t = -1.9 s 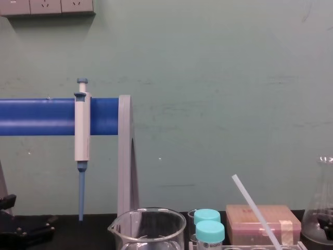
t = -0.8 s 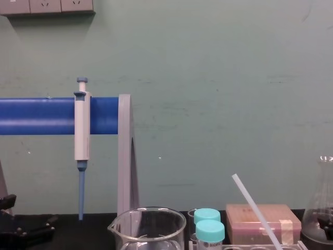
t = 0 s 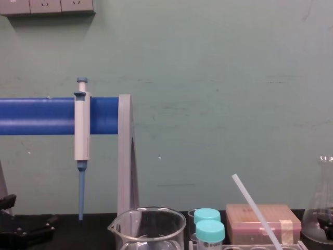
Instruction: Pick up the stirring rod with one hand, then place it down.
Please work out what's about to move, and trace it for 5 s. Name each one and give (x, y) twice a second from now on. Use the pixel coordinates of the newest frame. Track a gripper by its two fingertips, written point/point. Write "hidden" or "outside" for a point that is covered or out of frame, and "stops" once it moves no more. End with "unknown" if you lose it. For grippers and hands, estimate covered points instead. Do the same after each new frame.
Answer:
white translucent stirring rod: (273, 238) (273, 238) (273, 238) (273, 238) (273, 238) (273, 238) (273, 238) (273, 238) (273, 237) (272, 225) (277, 198)
right black gripper: (319, 221)/(332, 202) (317, 215)/(332, 197) (321, 191)/(332, 172) (276, 209)/(300, 189) (247, 221)/(274, 200) (231, 226)/(261, 205) (232, 224)/(256, 207) (237, 220)/(252, 209) (242, 218)/(249, 212) (245, 204)/(249, 200) (253, 172)/(257, 169)

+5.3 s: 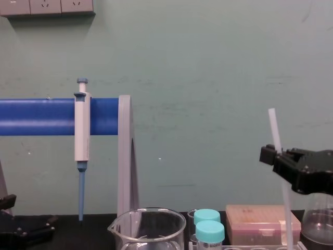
white translucent stirring rod: (284, 182) (285, 131) (285, 109) (284, 108) (283, 108) (282, 110) (281, 112) (280, 115) (281, 116) (288, 120) (308, 154)
right black gripper: (262, 155)/(267, 151) (266, 102)/(272, 99) (267, 80)/(273, 77) (266, 79)/(272, 76) (265, 79)/(271, 76) (263, 80)/(269, 78) (263, 82)/(269, 80) (262, 85)/(268, 83) (263, 87)/(268, 85) (269, 88)/(275, 85) (287, 118)/(292, 115)

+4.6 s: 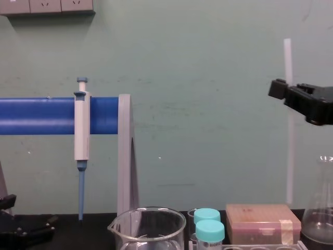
white translucent stirring rod: (290, 121) (312, 162) (302, 180) (291, 198) (289, 222) (289, 232) (287, 233) (296, 233) (306, 234) (312, 236) (317, 239)
right black gripper: (271, 89)/(277, 85) (291, 126)/(296, 122) (281, 145)/(286, 142) (271, 165)/(276, 161) (267, 191)/(272, 187) (267, 200)/(272, 196) (262, 202)/(272, 194) (256, 206)/(275, 190) (257, 210)/(282, 190) (279, 216)/(305, 197) (301, 223)/(329, 205)

